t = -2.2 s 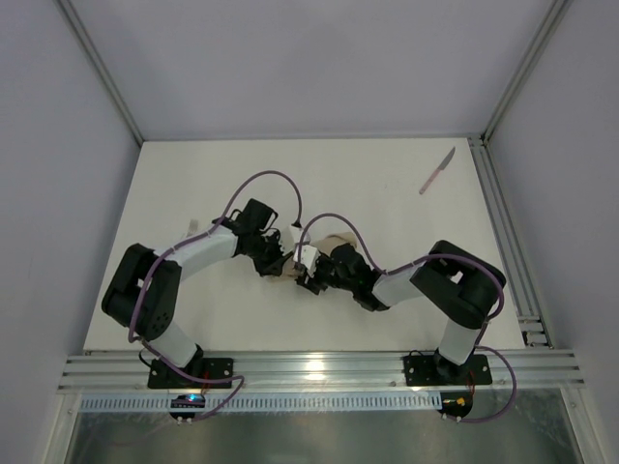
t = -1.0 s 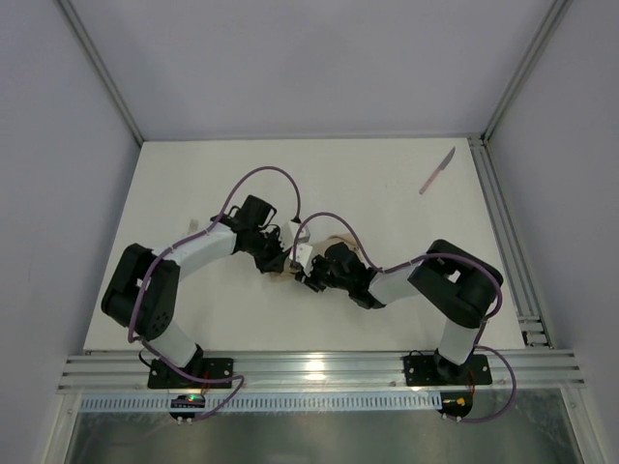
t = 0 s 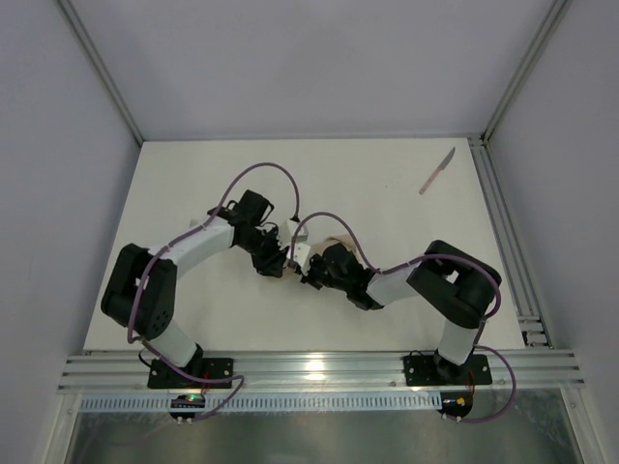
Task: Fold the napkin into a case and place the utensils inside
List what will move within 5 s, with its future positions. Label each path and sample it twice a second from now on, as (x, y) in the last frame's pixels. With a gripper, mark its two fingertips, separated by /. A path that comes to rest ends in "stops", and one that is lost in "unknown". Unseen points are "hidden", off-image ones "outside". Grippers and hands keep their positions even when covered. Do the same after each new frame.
robot's left gripper: (280, 269)/(282, 276) (274, 239)/(277, 254) (278, 246)/(278, 264) (281, 239)/(280, 257) (287, 247)/(283, 266) (285, 248)/(282, 264) (289, 253)/(289, 255) (288, 250)/(288, 250) stops
robot's right gripper: (296, 268)/(296, 268) (295, 265)/(295, 265) (295, 268)/(295, 268) (299, 259)/(299, 259) (299, 257)/(299, 257) (303, 257)/(303, 257) (301, 258)/(301, 258) (299, 263)/(305, 253) (296, 259)/(306, 244) (288, 254)/(300, 240) (296, 245)/(296, 245)

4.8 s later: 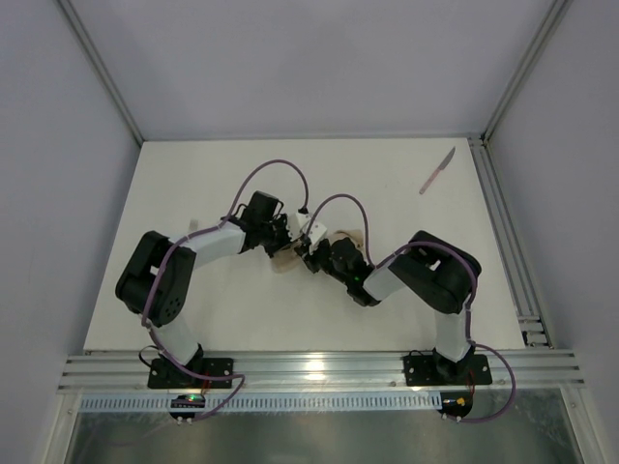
robot's left gripper: (289, 247)/(289, 247) (285, 247)/(287, 259) (294, 253)/(294, 253) (289, 247)/(289, 247) (287, 250)/(287, 250) (286, 250)/(286, 250) (282, 247)/(283, 252) (270, 249)/(271, 257) (282, 249)/(284, 254) (280, 258)/(281, 264) (280, 260)/(280, 266)
robot's right gripper: (295, 248)/(298, 245) (294, 248)/(294, 247) (296, 260)/(301, 253) (311, 269)/(316, 261) (318, 247)/(318, 247) (291, 250)/(291, 250) (289, 255)/(289, 255) (288, 255)/(288, 255) (288, 255)/(288, 255) (290, 257)/(290, 257) (294, 267)/(294, 267)

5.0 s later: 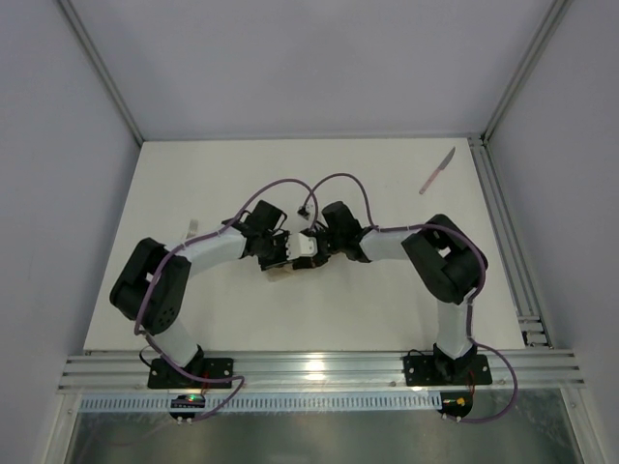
beige cloth napkin: (309, 256) (309, 254) (313, 249) (312, 256) (311, 266) (310, 269) (307, 267) (323, 263) (335, 261) (338, 260) (341, 259)
robot's left gripper: (280, 260)/(280, 266) (278, 259)/(279, 265) (278, 255)/(276, 261) (278, 253)/(276, 259) (277, 252)/(276, 259) (277, 252)/(275, 259) (275, 251)/(274, 258) (270, 244)/(270, 253) (257, 224)/(260, 234) (246, 223)/(251, 232) (239, 218)/(245, 228)
robot's right gripper: (295, 266)/(295, 266) (310, 263)/(312, 263) (301, 215)/(312, 206) (302, 242)/(308, 238) (303, 261)/(307, 262) (295, 261)/(301, 264) (280, 261)/(281, 261) (291, 259)/(291, 259) (342, 232)/(342, 231) (383, 215)/(383, 215) (342, 238)/(342, 238)

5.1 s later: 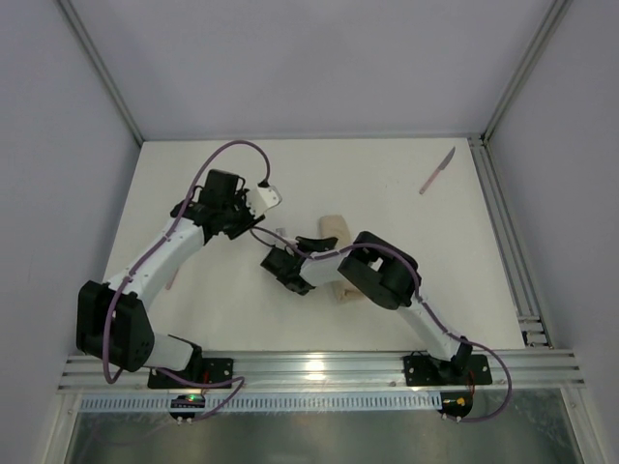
robot's left gripper: (239, 218)/(245, 228) (235, 211)/(242, 222) (229, 198)/(239, 209) (232, 203)/(242, 213) (241, 217)/(250, 227) (306, 264)/(308, 275) (322, 281)/(323, 291) (325, 278)/(325, 290) (316, 289)/(317, 301) (315, 277)/(316, 292) (211, 162)/(244, 179)
robot's right gripper: (336, 240)/(336, 239) (318, 248)/(324, 232) (287, 269)/(297, 255) (342, 285)/(342, 285) (324, 283)/(324, 283) (329, 222)/(329, 222) (332, 227)/(332, 227) (337, 219)/(337, 219) (338, 272)/(338, 272) (339, 261)/(345, 260) (389, 141)/(425, 143)

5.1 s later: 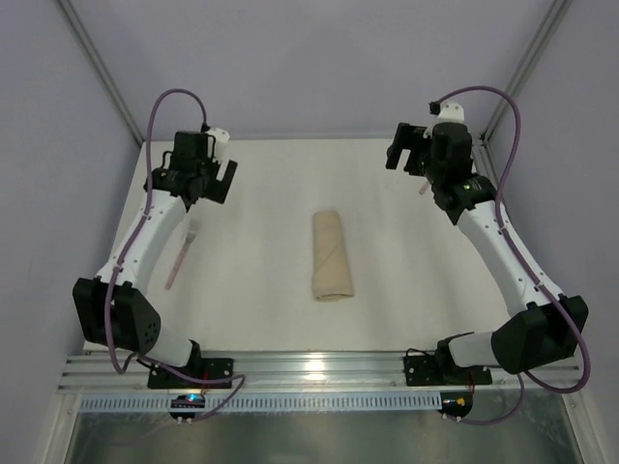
pink-handled fork: (182, 254) (182, 254) (180, 253) (217, 230) (302, 216) (322, 216) (322, 229) (324, 245) (325, 250) stops
robot's left gripper: (186, 178)/(220, 191) (168, 258)/(194, 265) (181, 256)/(181, 256) (213, 214)/(214, 214) (314, 204)/(314, 204) (323, 222)/(323, 221) (323, 233)/(323, 233) (326, 249)/(326, 249) (325, 255)/(328, 255) (313, 257)/(332, 256) (284, 226)/(303, 226)
robot's right gripper: (389, 151)/(423, 155) (374, 194)/(402, 199) (373, 204)/(400, 208) (363, 210)/(389, 213) (358, 222)/(382, 227) (348, 242)/(370, 247) (342, 249)/(361, 254) (343, 249)/(363, 253) (344, 248)/(365, 252) (381, 195)/(403, 203) (430, 158)/(450, 169)

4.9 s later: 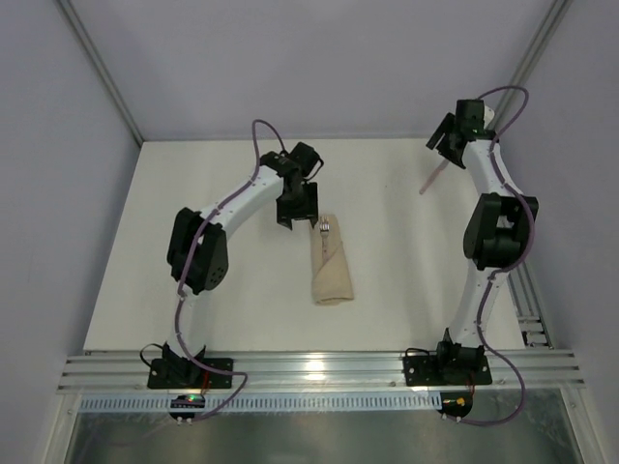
pink-handled knife: (437, 170) (437, 170) (440, 172) (406, 180) (371, 189) (354, 200) (341, 212) (328, 224) (328, 234) stops
robot's left gripper: (294, 229)/(313, 227) (275, 228)/(287, 231) (279, 227)/(289, 229) (289, 228)/(297, 229) (302, 231)/(309, 232) (305, 229)/(312, 230) (310, 233)/(314, 233) stops
robot's right gripper: (431, 149)/(451, 161) (427, 172)/(445, 182) (431, 179)/(439, 183) (437, 211)/(437, 211) (372, 207)/(372, 207) (334, 213)/(334, 213) (328, 227)/(329, 227) (332, 241)/(333, 241) (334, 251)/(334, 251) (329, 239)/(335, 238) (329, 242)/(336, 242)

